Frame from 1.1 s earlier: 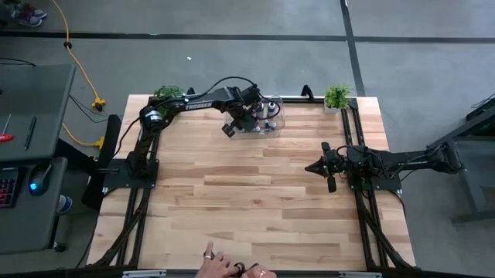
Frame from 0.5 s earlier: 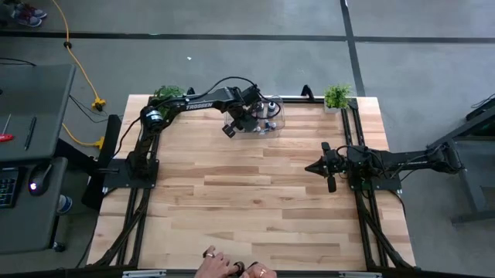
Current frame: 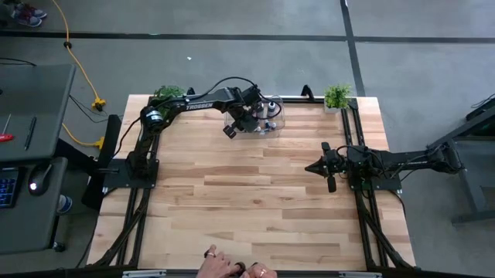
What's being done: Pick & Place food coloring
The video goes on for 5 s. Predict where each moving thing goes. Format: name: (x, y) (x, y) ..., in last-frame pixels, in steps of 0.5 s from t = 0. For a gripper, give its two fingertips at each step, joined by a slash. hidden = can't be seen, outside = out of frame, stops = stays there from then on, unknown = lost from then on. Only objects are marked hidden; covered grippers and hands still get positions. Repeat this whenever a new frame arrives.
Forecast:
robot's left gripper: (250, 127)/(249, 128) (251, 125)/(247, 129) (251, 124)/(246, 128) (255, 111)/(252, 117) (254, 114)/(254, 122) (236, 147)/(236, 148) (224, 164)/(224, 164) (211, 160)/(211, 160) (198, 157)/(198, 157) (192, 155)/(192, 155) (194, 155)/(194, 155)

